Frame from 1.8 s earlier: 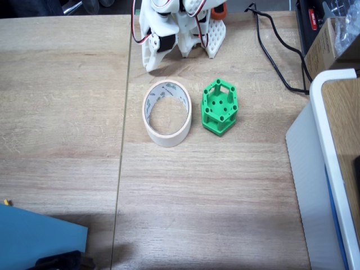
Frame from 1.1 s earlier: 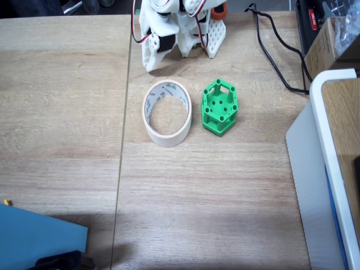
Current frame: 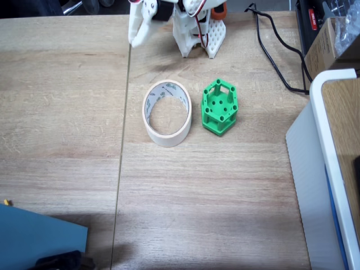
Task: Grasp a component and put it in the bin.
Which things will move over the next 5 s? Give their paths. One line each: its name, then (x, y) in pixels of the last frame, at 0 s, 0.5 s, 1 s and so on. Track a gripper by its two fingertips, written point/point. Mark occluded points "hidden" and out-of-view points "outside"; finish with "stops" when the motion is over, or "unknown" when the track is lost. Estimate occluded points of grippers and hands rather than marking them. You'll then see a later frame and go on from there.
green hexagonal plastic component: (219, 107) (219, 107) (219, 107) (219, 107) (219, 107) (219, 107) (219, 107) (224, 105) stops
gripper: (135, 54)/(135, 54) (146, 67)/(146, 67) (154, 80)/(154, 80) (174, 95)/(174, 95) (194, 74)/(196, 74) (194, 77)/(205, 74) (195, 106)/(206, 104) (207, 102)/(217, 98) (209, 102)/(219, 98) (207, 97)/(217, 93) (207, 97)/(217, 92)

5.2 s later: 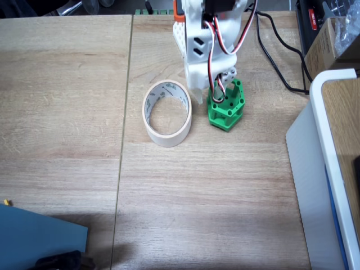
green hexagonal plastic component: (226, 105) (226, 103) (221, 102) (219, 102) (227, 101) (219, 102) (188, 97) (164, 90) (167, 91) (167, 92) (169, 94)
gripper: (207, 97)/(217, 93) (207, 96)/(216, 91) (206, 95)/(212, 93) (206, 95)/(208, 94) (215, 97)/(217, 96) (205, 96)/(207, 96) (172, 91)/(174, 91) (151, 81)/(153, 82) (157, 82)/(159, 83) stops

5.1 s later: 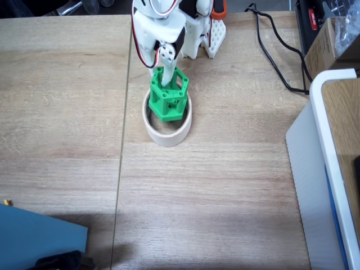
green hexagonal plastic component: (169, 94) (167, 96) (165, 98) (166, 99) (170, 103) stops
roll of masking tape: (167, 113) (168, 111) (169, 109) (169, 108) (170, 106) stops
gripper: (159, 83)/(161, 84) (158, 85)/(159, 86) (155, 87)/(157, 88) (155, 88)/(159, 89) (154, 88)/(163, 91) (142, 91)/(151, 94) (126, 70)/(136, 76) (125, 51)/(128, 54) (137, 59)/(137, 59) (145, 64)/(145, 64) (148, 66)/(148, 66)

